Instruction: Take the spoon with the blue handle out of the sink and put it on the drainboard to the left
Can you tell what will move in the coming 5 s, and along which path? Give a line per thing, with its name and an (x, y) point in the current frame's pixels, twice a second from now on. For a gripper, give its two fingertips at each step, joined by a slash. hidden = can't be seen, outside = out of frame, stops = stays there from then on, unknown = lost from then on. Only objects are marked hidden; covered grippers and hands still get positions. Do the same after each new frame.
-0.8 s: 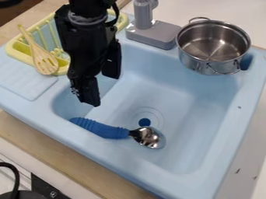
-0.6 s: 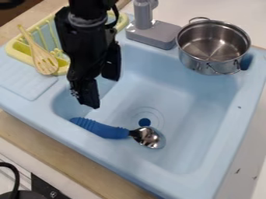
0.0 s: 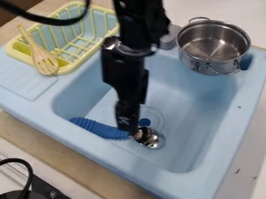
blue-handled spoon: (118, 133) (118, 133) (118, 132) (117, 129) (115, 125) (116, 124) (113, 126) (108, 118) (103, 104) (79, 93) (41, 85)
black robot gripper: (131, 133)/(140, 104) (135, 144)/(143, 118) (136, 145)/(144, 122) (137, 140)/(145, 121) (139, 134)/(146, 118) (141, 133)/(146, 120) (138, 137)/(143, 124) (132, 130)/(140, 120) (125, 117)/(137, 110) (96, 106)/(112, 102) (55, 95)/(74, 94)

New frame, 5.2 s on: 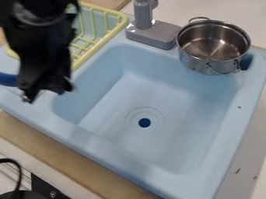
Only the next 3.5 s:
blue-handled spoon: (26, 81) (16, 69) (12, 66) (14, 73) (16, 80) (17, 83) stops
black robot gripper: (38, 91)/(59, 91) (23, 75)/(45, 81) (19, 71)/(33, 78) (18, 78)/(39, 71) (16, 84)/(44, 65) (19, 87)/(51, 62) (25, 86)/(59, 61) (29, 86)/(65, 61)

